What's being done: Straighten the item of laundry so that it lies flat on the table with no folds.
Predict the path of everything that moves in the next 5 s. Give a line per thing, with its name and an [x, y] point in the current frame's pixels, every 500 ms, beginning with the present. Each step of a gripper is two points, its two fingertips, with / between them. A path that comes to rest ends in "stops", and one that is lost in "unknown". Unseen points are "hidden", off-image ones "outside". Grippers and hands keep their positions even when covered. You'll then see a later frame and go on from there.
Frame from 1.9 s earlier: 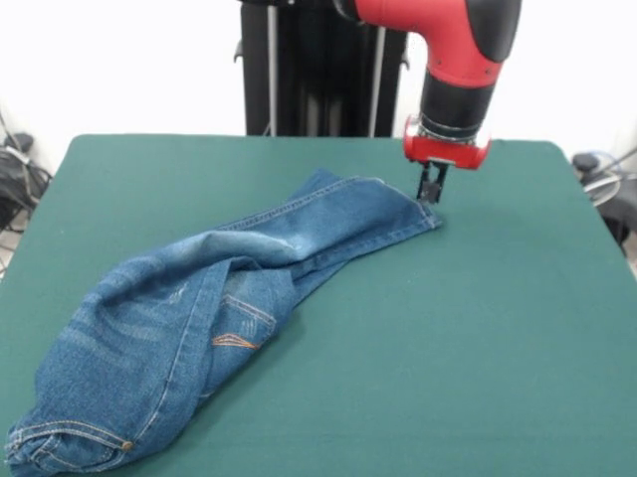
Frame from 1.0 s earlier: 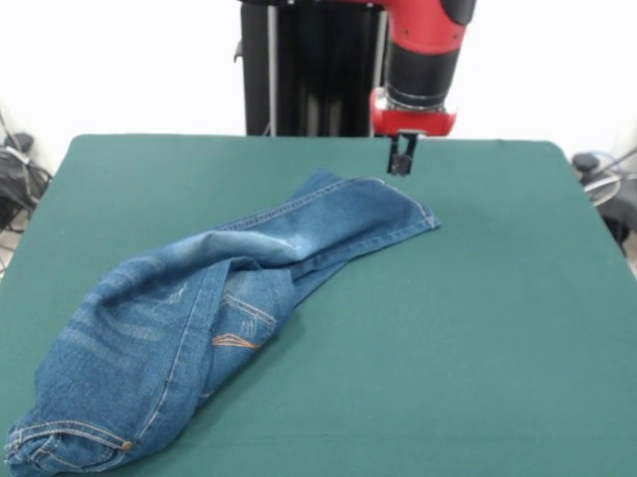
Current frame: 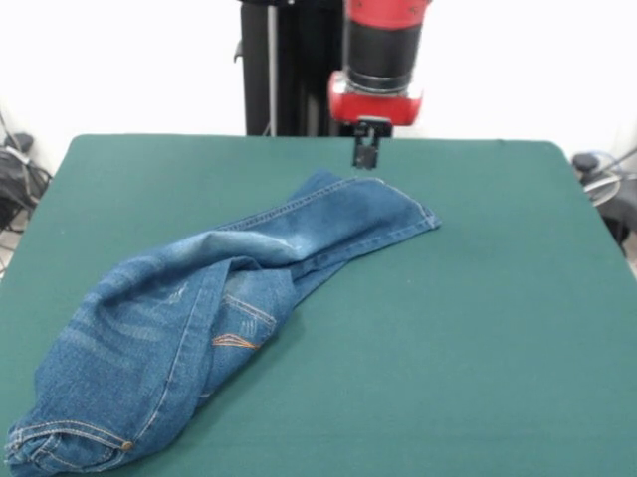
gripper: [370, 166]/[370, 166] [322, 177]/[322, 177] [322, 194]/[322, 194] [325, 204]/[325, 204] [333, 213]/[333, 213] [347, 215]/[347, 215] [350, 218]/[350, 218] [348, 221]/[348, 221] [349, 221]/[349, 221] [367, 218]/[367, 218] [378, 211]/[378, 211]

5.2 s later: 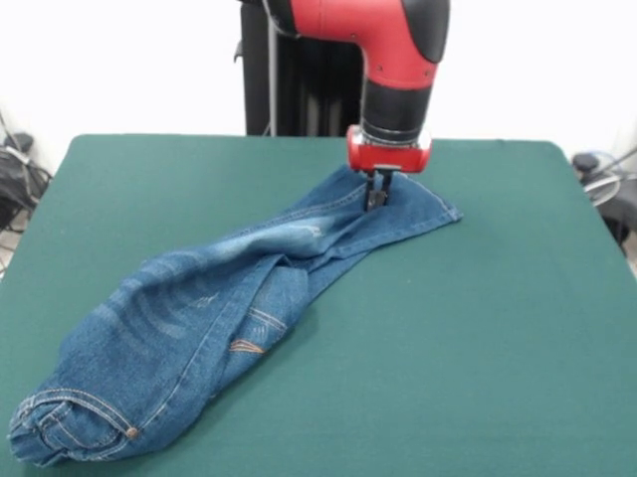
gripper: [379, 209]/[379, 209] [383, 195]/[383, 195] [408, 163]/[408, 163] [417, 130]/[417, 130] [407, 126]/[407, 126] [397, 127]/[397, 127] [385, 142]/[385, 142] [359, 168]/[359, 168] [330, 181]/[330, 181] [315, 180]/[315, 180] [300, 186]/[300, 186]

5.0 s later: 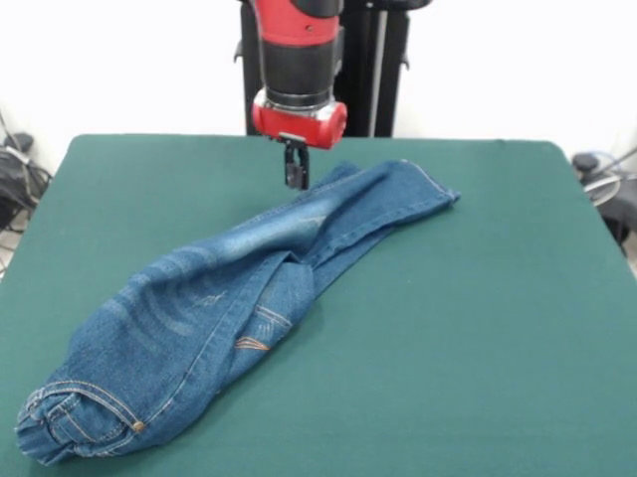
gripper: [300, 186]/[300, 186] [267, 201]/[267, 201] [234, 210]/[234, 210] [225, 210]/[225, 210] [211, 209]/[211, 209] [194, 215]/[194, 215] [168, 235]/[168, 235] [149, 247]/[149, 247] [138, 252]/[138, 252] [152, 257]/[152, 257] [181, 265]/[149, 255]

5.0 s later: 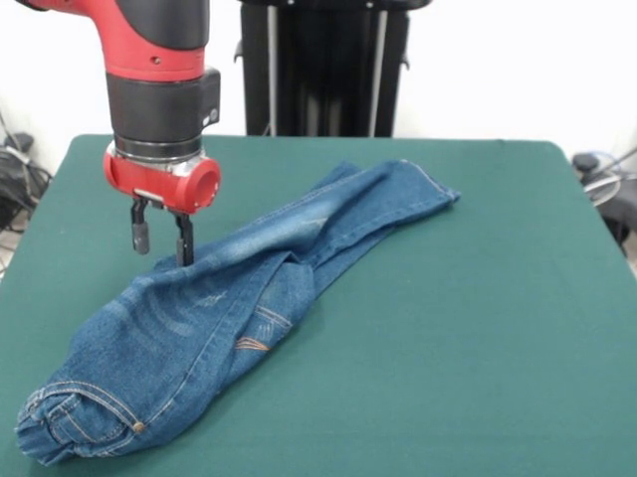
gripper: [181, 265]/[149, 255] [181, 263]/[148, 253] [176, 253]/[143, 243] [171, 235]/[137, 225] [149, 240]/[114, 229] [137, 255]/[101, 244] [156, 281]/[118, 270] [181, 292]/[142, 282] [182, 294]/[144, 283] [184, 297]/[146, 287] [188, 303]/[151, 293]

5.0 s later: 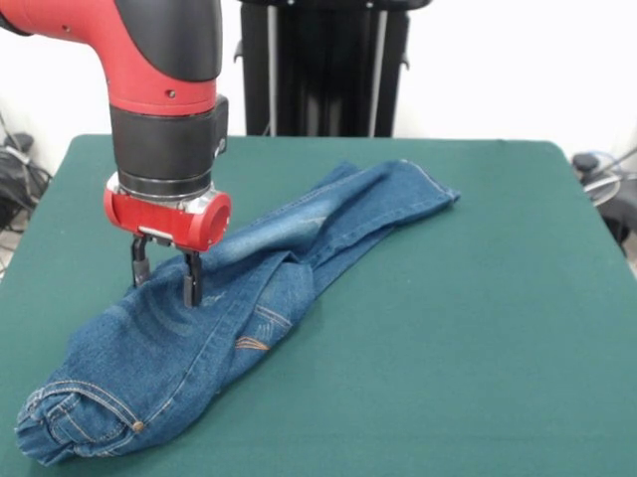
blue denim jeans: [217, 308] [217, 308] [217, 308] [217, 308] [218, 308] [220, 308] [224, 311] [229, 314] [232, 316] stops
gripper: [188, 303]/[151, 293] [180, 303]/[144, 292] [181, 303]/[144, 293] [181, 304]/[145, 293] [165, 300]/[165, 300] [169, 300]/[169, 300] [187, 308]/[187, 308] [207, 316]/[207, 316] [226, 328]/[226, 328] [228, 334]/[228, 334] [270, 353]/[229, 341]

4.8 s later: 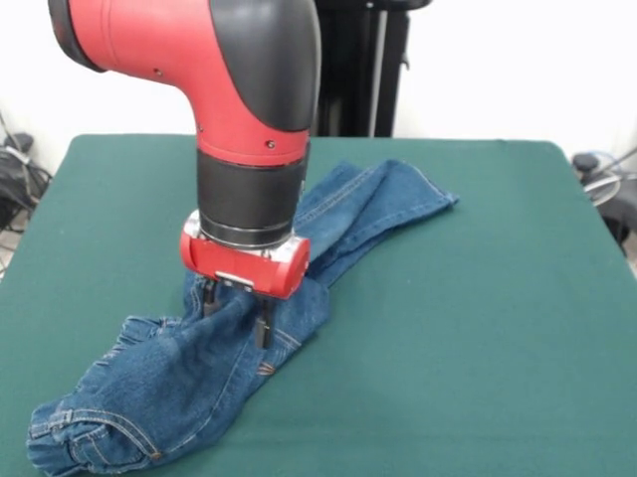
blue denim jeans: [233, 319] [237, 321] [237, 322] [236, 323] [235, 324] [234, 324] [236, 325] [251, 328] [281, 333] [298, 335] [298, 335]
gripper: [252, 345]/[224, 337] [281, 354]/[239, 341] [279, 355]/[237, 340] [276, 357]/[234, 342] [244, 353]/[216, 341] [220, 346]/[220, 346] [227, 346]/[227, 346] [262, 353]/[262, 353] [345, 372]/[345, 372] [385, 377]/[385, 377] [380, 376]/[380, 376]

